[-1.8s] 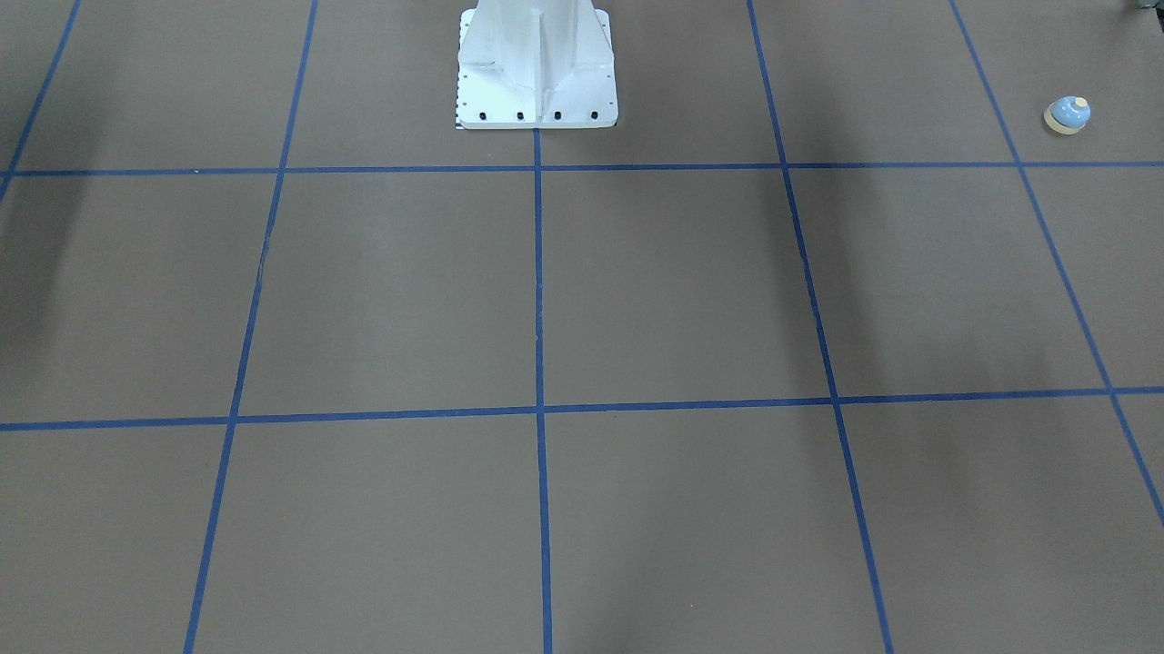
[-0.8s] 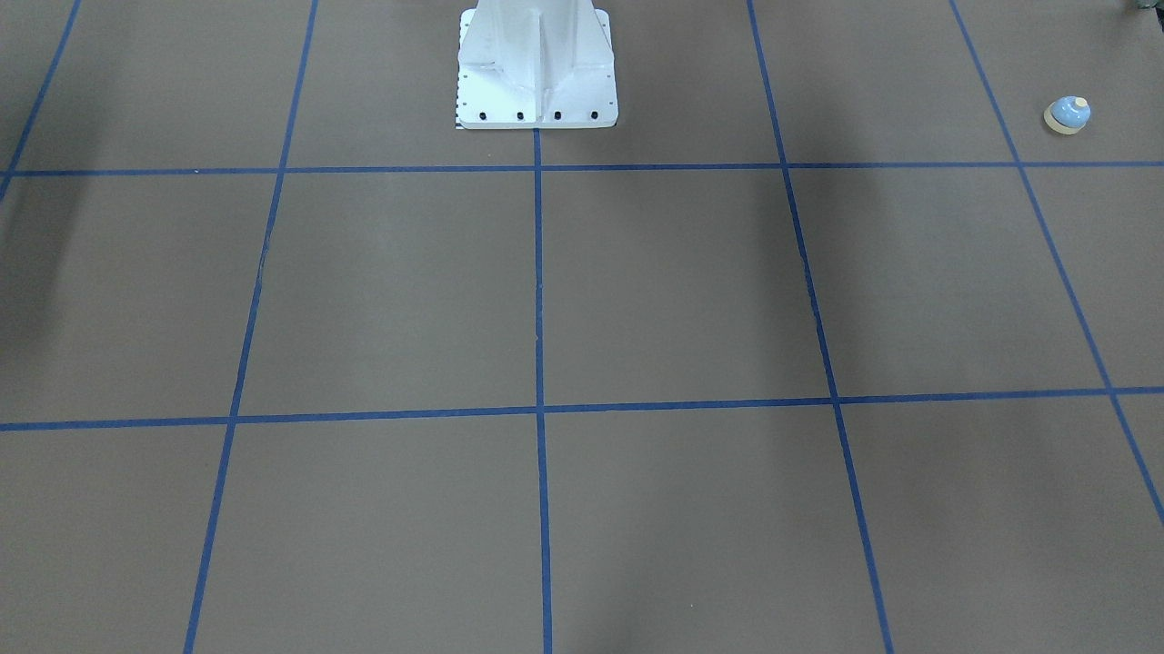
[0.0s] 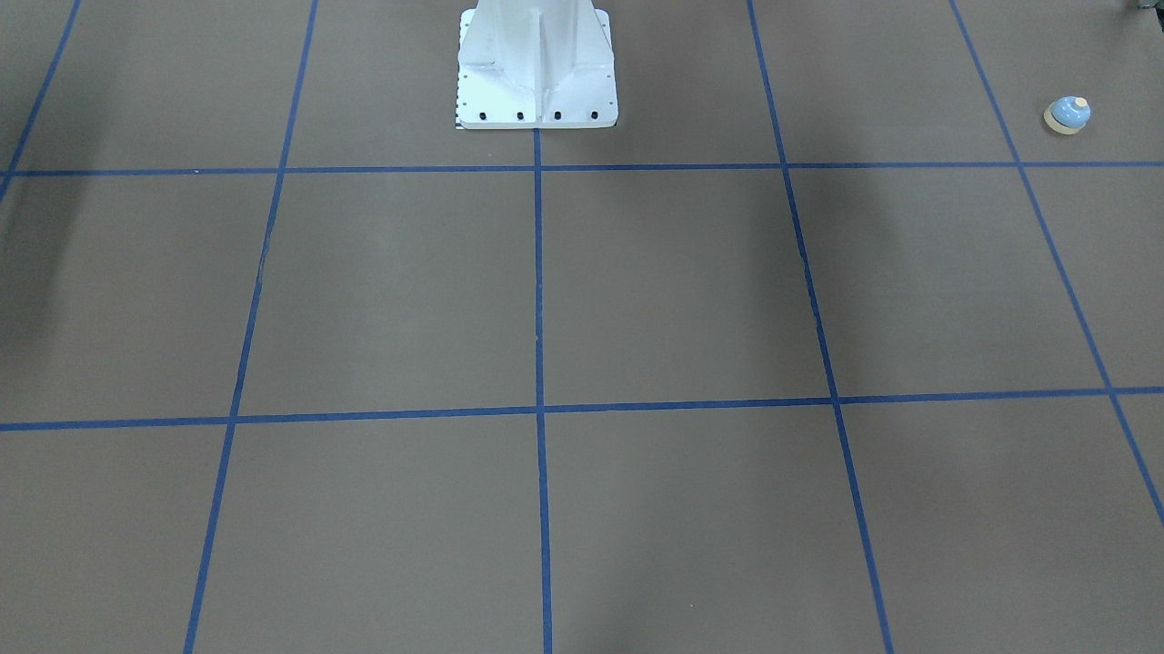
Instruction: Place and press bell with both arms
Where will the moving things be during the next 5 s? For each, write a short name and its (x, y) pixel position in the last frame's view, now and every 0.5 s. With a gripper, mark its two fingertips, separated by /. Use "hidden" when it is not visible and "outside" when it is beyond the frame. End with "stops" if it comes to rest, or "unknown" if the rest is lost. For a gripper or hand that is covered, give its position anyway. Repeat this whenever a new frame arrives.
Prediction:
robot's left gripper: outside outside outside/(1160, 262) outside/(1111, 253) (1158, 217)/(1097, 199) (1139, 151)/(1085, 137) (1124, 122)/(1073, 112) (1113, 117)/(1062, 107) (1109, 116)/(1058, 106) (1101, 120)/(1051, 109) (1095, 127)/(1045, 115)

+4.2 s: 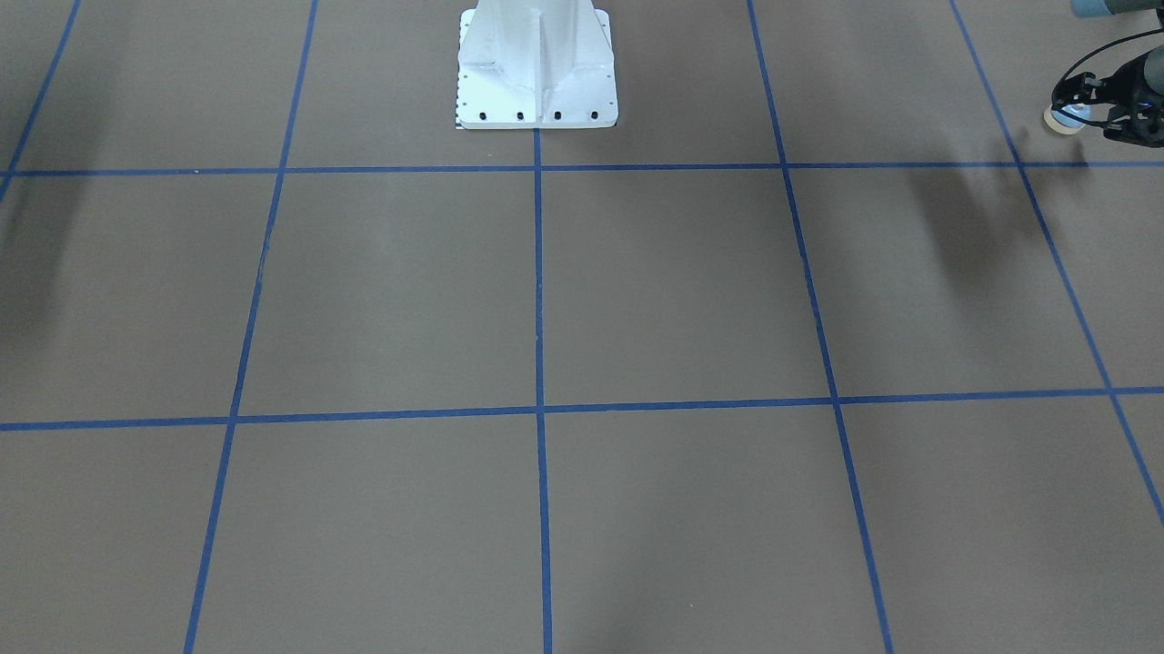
small blue bell: (1068, 114) (1068, 114) (1068, 114) (1068, 114) (1068, 114) (1068, 114) (1068, 114) (1068, 114) (1068, 114) (1057, 116) (1039, 117)
robot's left gripper: (1106, 117)/(1055, 107) (1097, 125)/(1047, 113) (1095, 127)/(1045, 115) (1095, 125)/(1046, 114) (1094, 124)/(1045, 113) (1092, 125)/(1043, 113) (1089, 125)/(1043, 113) (1083, 122)/(1047, 113) (1082, 122)/(1047, 113) (1070, 128)/(1036, 117) (1040, 129)/(1007, 115)

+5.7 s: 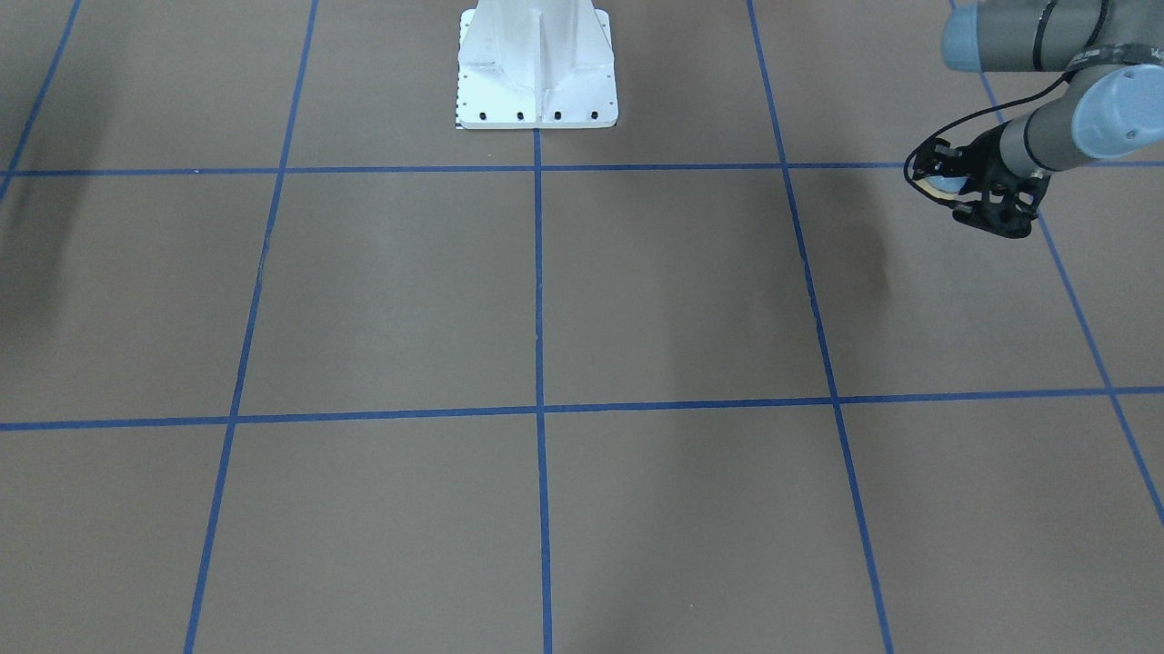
small blue bell: (944, 178) (842, 211) hidden hidden hidden hidden hidden hidden (535, 327) stops
robot's left gripper: (960, 186)/(921, 173) (857, 222)/(813, 211) (710, 269)/(663, 262) (600, 312)/(555, 311) (564, 309)/(519, 310) (562, 315)/(517, 316) (566, 316)/(509, 316) (557, 309)/(493, 309) (582, 300)/(511, 298) (728, 291)/(660, 278) (904, 273)/(838, 253)

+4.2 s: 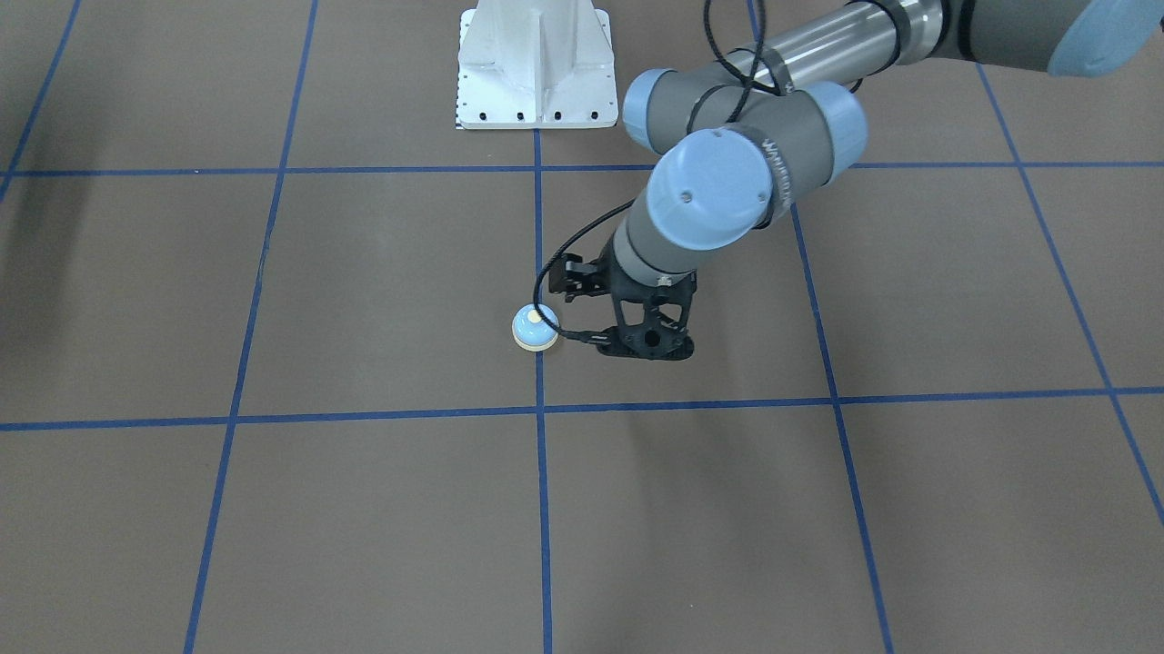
robot's left gripper: (637, 301)/(566, 294) (806, 282)/(740, 265) (977, 264)/(910, 243) (1156, 238)/(1080, 218) outside outside stops
robot's right gripper: outside outside outside (66, 263)/outside (255, 273)/(180, 290) (411, 263)/(338, 272) (482, 301)/(451, 302) (519, 310)/(519, 310) (535, 319)/(535, 319) stops

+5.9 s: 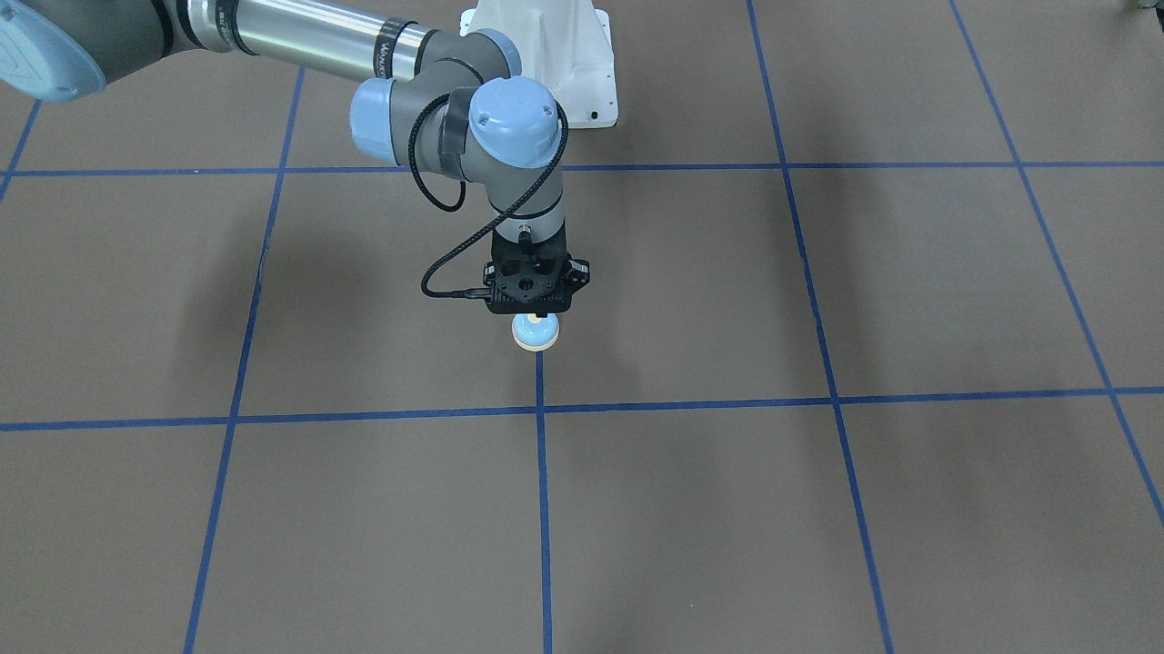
robot's right gripper: (547, 318)/(547, 318) (515, 327)/(514, 327) (418, 366)/(361, 367) (200, 369)/(117, 382) outside outside outside stops

